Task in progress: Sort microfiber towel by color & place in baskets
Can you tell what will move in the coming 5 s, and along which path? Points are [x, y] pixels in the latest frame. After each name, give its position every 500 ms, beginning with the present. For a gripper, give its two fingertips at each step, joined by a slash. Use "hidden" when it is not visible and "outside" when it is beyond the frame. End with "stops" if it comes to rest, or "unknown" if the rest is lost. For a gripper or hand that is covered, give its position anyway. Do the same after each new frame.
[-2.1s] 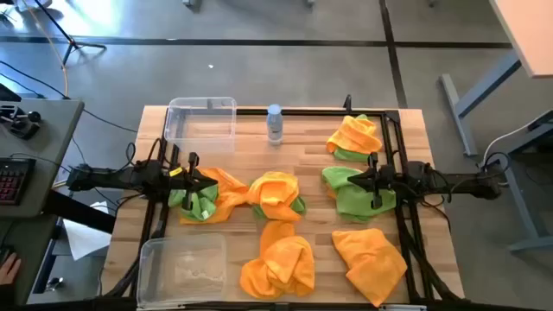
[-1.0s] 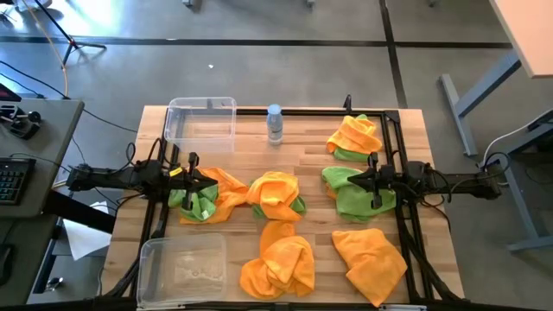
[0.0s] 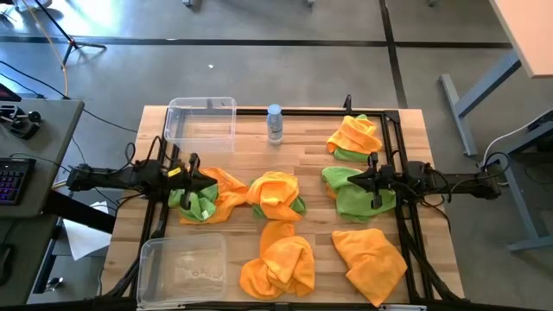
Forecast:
green microfiber towel: [194, 200] [194, 200] [194, 200] [194, 200] [194, 200] [193, 200] [197, 202] [204, 205] [210, 209] [206, 235] [199, 266]
robot's left gripper: [217, 183]/[217, 183] [205, 165]/[205, 165] [210, 170]/[210, 170] [203, 176]/[204, 180] [200, 179]/[203, 188] [197, 189]/[201, 198] [198, 192]/[200, 197] [188, 192]/[188, 192] [197, 196]/[197, 196] [185, 256]/[185, 256] [169, 284]/[169, 284]

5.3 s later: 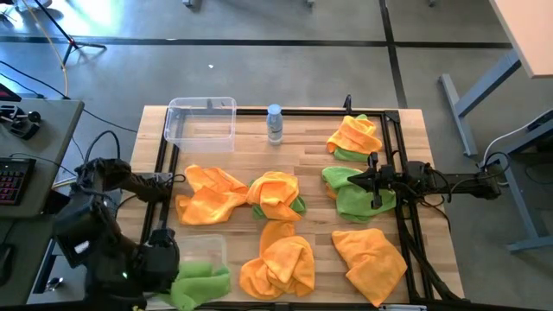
green microfiber towel: [195, 285] [192, 284] [185, 271] stops
robot's left gripper: [175, 286]/[175, 286] [164, 265]/[164, 265] [146, 259]/[146, 259] [178, 263]/[178, 263] [183, 265]/[183, 270] [183, 261]/[184, 272] [175, 259]/[176, 268] [168, 266]/[169, 270] [183, 249]/[183, 249] [202, 189]/[202, 189] [202, 183]/[202, 183]
robot's right gripper: [348, 179]/[348, 179] [348, 179]/[348, 179] [348, 179]/[348, 179] [348, 179]/[348, 179] [348, 179]/[348, 179] [348, 179]/[348, 179] [348, 179]/[348, 179] [348, 179]/[348, 179] [348, 178]/[348, 178] [349, 159]/[349, 159] [316, 152]/[316, 152]

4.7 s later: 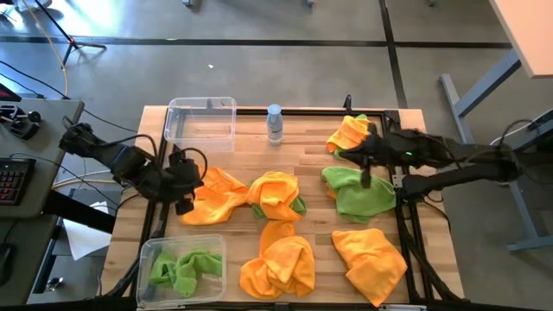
orange microfiber towel: [275, 194] [275, 194] [275, 194] [275, 194] [276, 192] [283, 183] [328, 157] [305, 163] [291, 168] [292, 171] [292, 166]
robot's left gripper: [204, 184]/[204, 184] [200, 181]/[200, 181] [200, 180]/[200, 180] [200, 179]/[200, 179] [201, 176]/[201, 176] [210, 174]/[210, 174] [224, 158]/[224, 158] [254, 142]/[257, 150] [293, 142]/[297, 160] [301, 148]/[304, 164] [302, 154]/[302, 154]
robot's right gripper: [337, 154]/[337, 154] [306, 154]/[306, 154] [289, 174]/[291, 168] [280, 185]/[282, 177] [279, 183]/[279, 181] [295, 154]/[295, 154] [327, 145]/[328, 145] [308, 152]/[308, 152] [299, 158]/[299, 158] [303, 155]/[303, 155] [303, 153]/[303, 152]

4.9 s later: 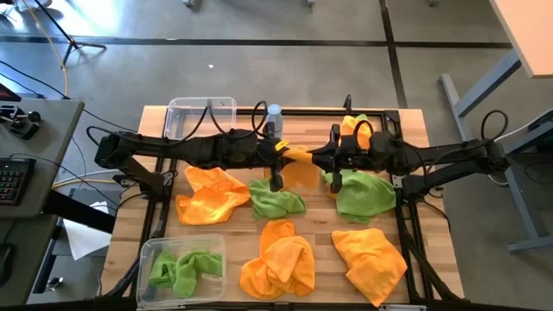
orange microfiber towel: [294, 168] [286, 162] [236, 117] [200, 103] [197, 115] [198, 122] [201, 121] [204, 123] [208, 126] stops
robot's left gripper: [302, 154]/[303, 155] [293, 148]/[293, 148] [231, 93]/[231, 93] [207, 84]/[207, 84] [207, 105]/[207, 105] [206, 113]/[208, 117] [203, 111]/[207, 119] [207, 112]/[210, 120] [204, 105]/[208, 111] [205, 94]/[208, 98] [222, 106]/[222, 106]
robot's right gripper: [303, 155]/[303, 155] [322, 158]/[323, 152] [337, 163]/[339, 158] [330, 161]/[334, 156] [328, 150]/[332, 146] [328, 150]/[332, 146] [329, 151]/[333, 147] [329, 151]/[333, 147] [329, 151]/[333, 147] [329, 151]/[333, 147] [333, 150]/[337, 146]

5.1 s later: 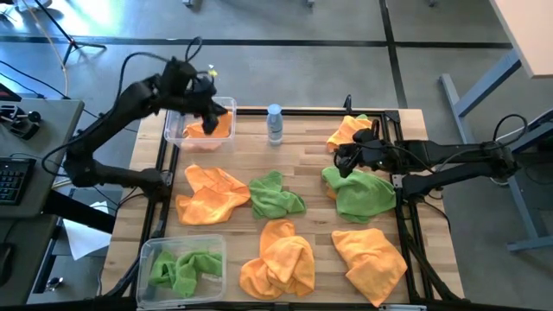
green microfiber towel: [276, 197] [276, 197] [276, 197] [276, 197] [276, 197] [276, 198] [276, 195] [265, 177] [225, 203] [208, 246] [195, 266]
robot's left gripper: [226, 110]/[226, 111] [252, 141]/[252, 142] [279, 169]/[279, 169] [293, 189]/[293, 190] [282, 186]/[283, 195] [278, 191]/[278, 199] [276, 186]/[276, 186] [256, 168]/[256, 168] [221, 197]/[221, 197] [190, 247]/[190, 247] [157, 265]/[157, 265]
robot's right gripper: [335, 150]/[340, 146] [349, 151]/[349, 150] [362, 163]/[362, 163] [363, 167]/[363, 167] [363, 166]/[363, 166] [363, 164]/[363, 164] [362, 164]/[362, 164] [362, 164]/[362, 164] [361, 161]/[361, 161] [358, 162]/[358, 162] [350, 175]/[350, 175]

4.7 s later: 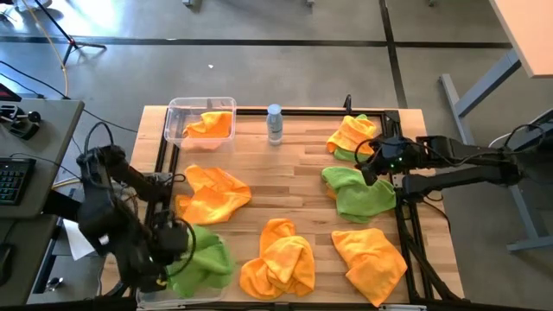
green microfiber towel: [186, 272] [186, 272] [186, 272] [186, 267] [186, 263] [187, 260] [187, 260] [187, 260] [186, 264] [186, 270] [186, 270]
green microfiber towel: [200, 261] [192, 269] [192, 267] [193, 262] [194, 257] [194, 255] [194, 256] [194, 257] [193, 262] [193, 267] [193, 267]
clear plastic basket: [182, 271] [182, 271] [182, 271] [183, 266] [183, 260] [183, 257] [183, 257] [183, 257] [183, 260] [182, 265] [182, 265]
robot's left gripper: [179, 259]/[179, 259] [172, 278]/[172, 278] [204, 264]/[204, 264] [207, 272]/[207, 272] [205, 269]/[205, 269] [198, 257]/[199, 266] [201, 247]/[202, 254] [195, 249]/[195, 249] [194, 269]/[194, 269] [187, 283]/[187, 283] [188, 261]/[188, 261]
robot's right gripper: [355, 167]/[355, 167] [347, 181]/[347, 181] [341, 187]/[341, 187] stops

